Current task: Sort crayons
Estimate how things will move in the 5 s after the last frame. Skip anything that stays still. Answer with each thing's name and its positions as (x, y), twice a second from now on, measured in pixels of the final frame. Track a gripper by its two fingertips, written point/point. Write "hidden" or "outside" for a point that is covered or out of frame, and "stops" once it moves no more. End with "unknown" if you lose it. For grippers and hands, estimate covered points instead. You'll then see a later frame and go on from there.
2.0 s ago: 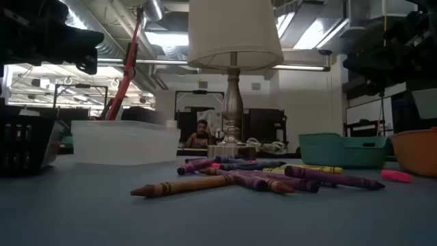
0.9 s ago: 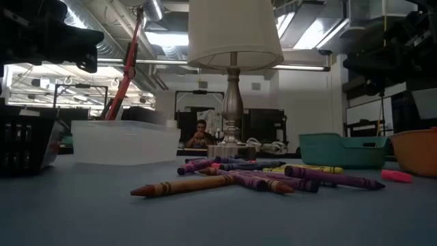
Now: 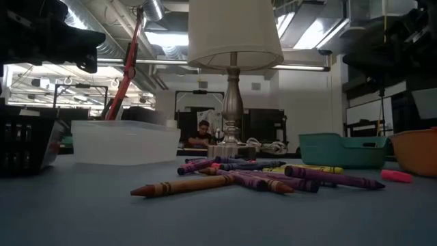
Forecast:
robot's left gripper: (105, 37)/(105, 37) (117, 46)/(117, 46) (116, 34)/(116, 34) stops
robot's right gripper: (345, 55)/(345, 55) (355, 15)/(346, 30) outside/(327, 5) (280, 9)/(276, 27) (253, 43)/(255, 59) (253, 77)/(262, 84) (238, 132)/(252, 135) (236, 144)/(250, 146) (232, 146)/(247, 149) (234, 160)/(249, 161) (240, 162)/(244, 162)

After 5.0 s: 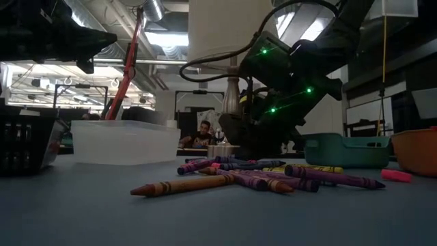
purple crayon: (244, 159) (243, 158) (239, 151) (256, 131) (309, 121) (330, 122) (335, 122) hidden hidden hidden hidden
robot's left gripper: (117, 37)/(117, 37) (117, 37)/(117, 37) (117, 37)/(117, 37) (117, 37)/(117, 37) (117, 37)/(117, 37) (117, 37)/(117, 37) (117, 37)/(117, 37) (117, 37)/(117, 37) (117, 36)/(117, 36) (120, 22)/(117, 17) (156, 33)/(154, 26)
robot's right gripper: (240, 162)/(244, 162) (241, 163)/(243, 163) (237, 143)/(238, 143) (269, 120)/(270, 120) (328, 111)/(328, 111) (349, 113)/(349, 112) (345, 112)/(347, 110) (295, 95)/(301, 99) (251, 92)/(258, 102) (249, 105)/(256, 114) (261, 97)/(265, 107)

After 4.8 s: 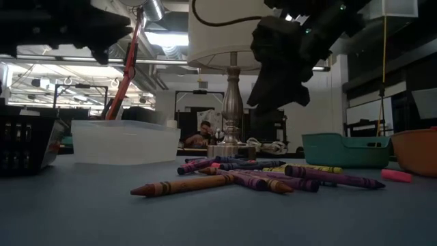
robot's left gripper: (136, 28)/(133, 21) (187, 45)/(187, 39) (232, 63)/(236, 59) (231, 106)/(235, 105) (213, 130)/(217, 129) (212, 142)/(219, 143) (208, 146)/(213, 149) (205, 145)/(209, 149) (205, 148)/(208, 151) (197, 153)/(199, 156) (200, 154)/(203, 156)
robot's right gripper: (251, 101)/(257, 111) (290, 87)/(288, 96) (352, 76)/(337, 86) (393, 92)/(368, 95) (383, 87)/(360, 91) (383, 87)/(359, 90) stops

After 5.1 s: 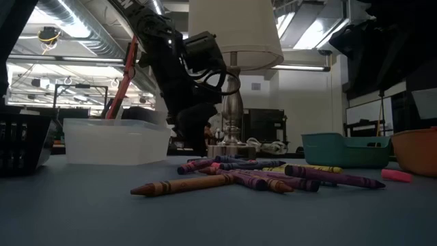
purple crayon: (202, 161) (198, 161) (195, 161) (194, 161) (194, 158) (234, 135) (272, 88) (282, 68) (290, 50) (293, 43) (292, 42)
robot's left gripper: (201, 153)/(205, 155) (203, 153)/(207, 155) (199, 169)/(203, 170) (201, 169)/(202, 170) (206, 157)/(206, 157) (242, 133)/(242, 133) (284, 81)/(284, 80) (295, 59)/(295, 58) (304, 34)/(304, 33) (305, 30)/(305, 30) (306, 28)/(306, 28)
robot's right gripper: (380, 85)/(357, 89) (380, 85)/(357, 89) (380, 85)/(357, 89) (380, 85)/(357, 89) (374, 79)/(352, 83) (329, 59)/(319, 57) (312, 42)/(305, 42) (314, 36)/(303, 36) (315, 18)/(300, 20) (315, 17)/(306, 19) (311, 18)/(310, 18)

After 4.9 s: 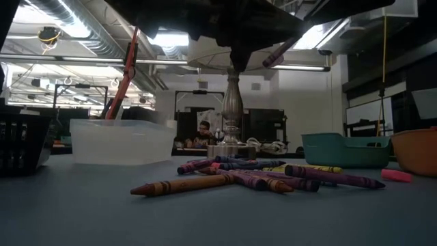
purple crayon: (292, 41) (294, 46) (316, 58) (338, 83) (341, 104) (339, 116) hidden hidden hidden hidden hidden
robot's left gripper: (306, 28)/(306, 28) (305, 32)/(307, 24) (298, 49)/(304, 36) (298, 49)/(304, 37) (295, 56)/(301, 45) (292, 62)/(298, 51) (281, 82)/(282, 71) (242, 117)/(238, 109) (219, 111)/(220, 102) (195, 168)/(198, 168) (191, 181)/(194, 184)
robot's right gripper: (312, 18)/(309, 18) (312, 19)/(310, 19) (333, 31)/(331, 31) (355, 54)/(355, 54) (344, 81)/(344, 80) (347, 100)/(347, 100) (348, 104)/(345, 103) (348, 103)/(345, 104) (348, 103)/(346, 104) (347, 100)/(345, 103) (333, 93)/(332, 97)

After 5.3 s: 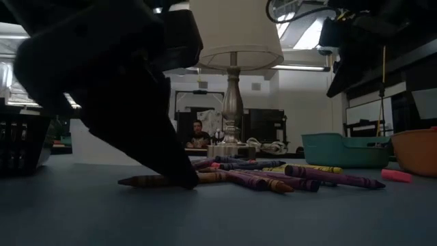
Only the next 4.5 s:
orange crayon: (174, 180) (179, 178) (182, 142) (186, 107) (171, 92) (142, 114) hidden hidden hidden hidden
robot's left gripper: (189, 184)/(192, 188) (197, 185)/(197, 185) (196, 179)/(197, 179) (210, 116)/(210, 115) (182, 97)/(183, 97) (154, 119)/(154, 119) (145, 120)/(147, 122) (148, 119)/(152, 122) (152, 119)/(157, 121) (154, 119)/(158, 121)
robot's right gripper: (332, 88)/(330, 93) (332, 67)/(327, 76) (347, 37)/(338, 50) (347, 61)/(334, 73) (352, 125)/(338, 129) (348, 131)/(332, 135) (348, 131)/(332, 135) (374, 159)/(351, 158) (379, 194)/(355, 188) (377, 195)/(360, 190)

